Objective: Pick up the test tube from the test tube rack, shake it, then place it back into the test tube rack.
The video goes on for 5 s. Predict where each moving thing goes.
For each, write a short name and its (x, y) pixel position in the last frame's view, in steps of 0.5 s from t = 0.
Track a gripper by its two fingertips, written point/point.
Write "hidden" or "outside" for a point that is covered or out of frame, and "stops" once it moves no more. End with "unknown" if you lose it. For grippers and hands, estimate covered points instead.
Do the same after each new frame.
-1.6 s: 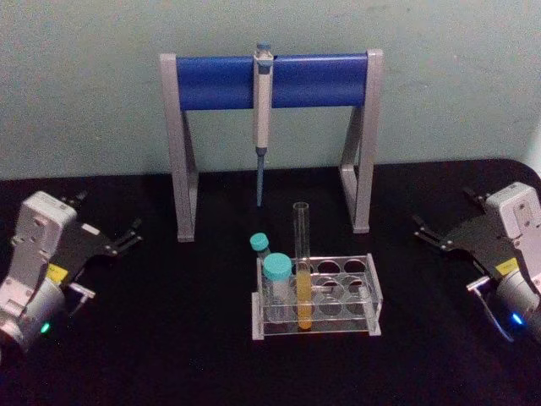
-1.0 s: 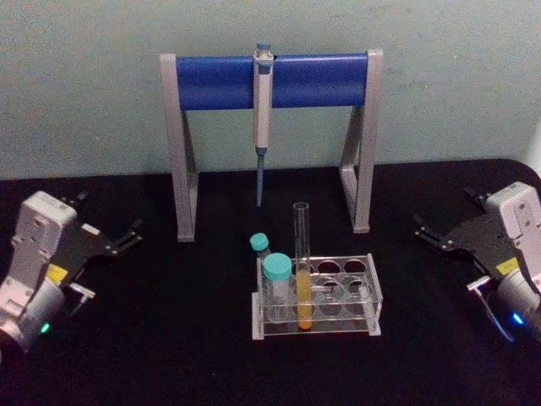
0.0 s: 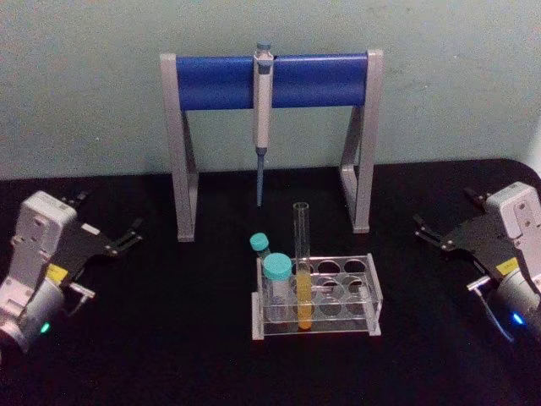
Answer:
robot's right gripper: (420, 217)/(468, 190) (420, 217)/(468, 190) (420, 218)/(468, 191) (407, 241)/(455, 214) (358, 276)/(398, 243) (314, 269)/(348, 235) (286, 254)/(318, 221) (280, 251)/(312, 220) (280, 251)/(312, 220) (285, 243)/(304, 225) (293, 238)/(301, 231)

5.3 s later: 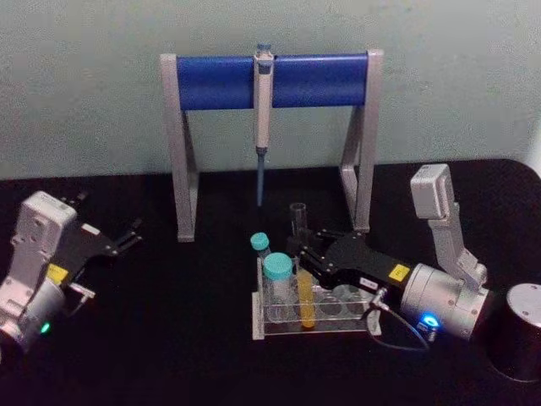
glass test tube with orange liquid: (303, 266) (303, 264) (305, 248) (313, 211) (318, 183) (344, 184) (328, 210) (320, 187) (321, 191) (324, 205) (326, 210)
robot's right gripper: (293, 238)/(301, 231) (293, 239)/(301, 231) (298, 226)/(306, 217) (308, 187)/(316, 177) (312, 154)/(322, 147) (339, 153)/(349, 146) (326, 188)/(335, 180) (311, 160)/(320, 152) (337, 145)/(347, 138) (356, 171)/(366, 164) (314, 182)/(323, 174)

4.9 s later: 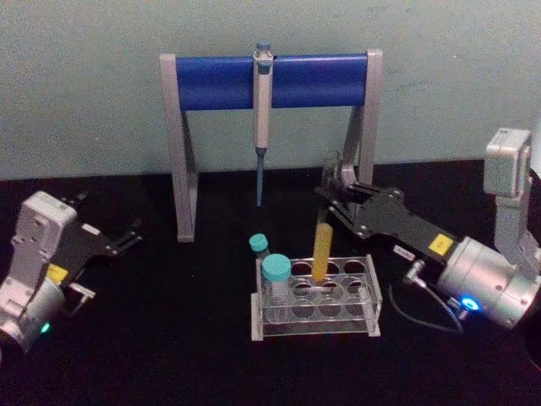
glass test tube with orange liquid: (325, 217) (326, 182) (339, 186) (356, 199) (336, 196) (317, 187) (332, 179) (332, 180) (329, 187) (323, 199) (313, 227)
robot's right gripper: (319, 188)/(328, 180) (318, 152)/(327, 145) (337, 147)/(347, 140) (358, 170)/(368, 163) (317, 188)/(327, 180) (313, 158)/(322, 150) (328, 153)/(338, 146) (329, 152)/(339, 145) (328, 153)/(338, 146) (317, 175)/(326, 166) (308, 203)/(316, 194)

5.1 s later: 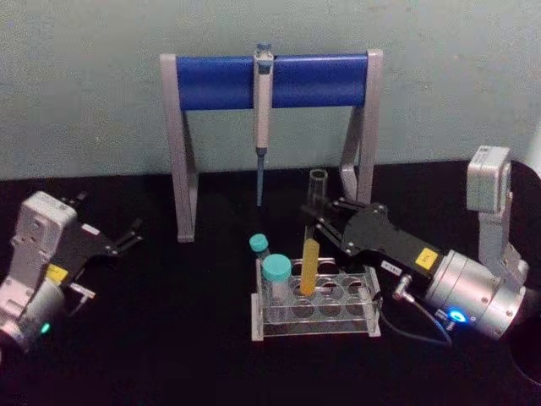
glass test tube with orange liquid: (312, 233) (310, 237) (306, 249) (305, 259) (303, 263) (301, 265) stops
robot's right gripper: (307, 207)/(315, 198) (303, 213)/(311, 204) (299, 224)/(307, 215) (299, 234)/(307, 226) (298, 243)/(306, 235) (297, 244)/(305, 236) (290, 249)/(310, 230) (283, 257)/(318, 223) (284, 243)/(320, 208) (359, 169)/(410, 142) (396, 210)/(449, 195)

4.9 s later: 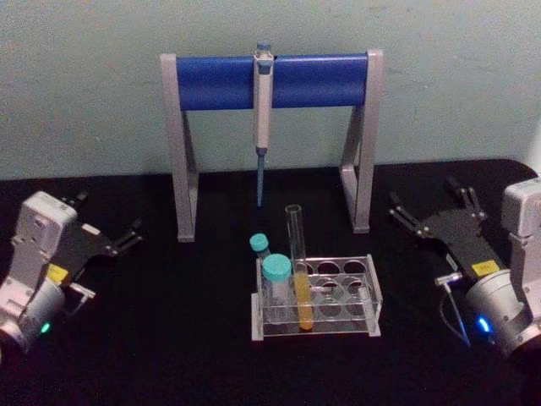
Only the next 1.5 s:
robot's right gripper: (396, 197)/(450, 182) (391, 246)/(441, 233) (386, 256)/(435, 243) (386, 255)/(435, 242)

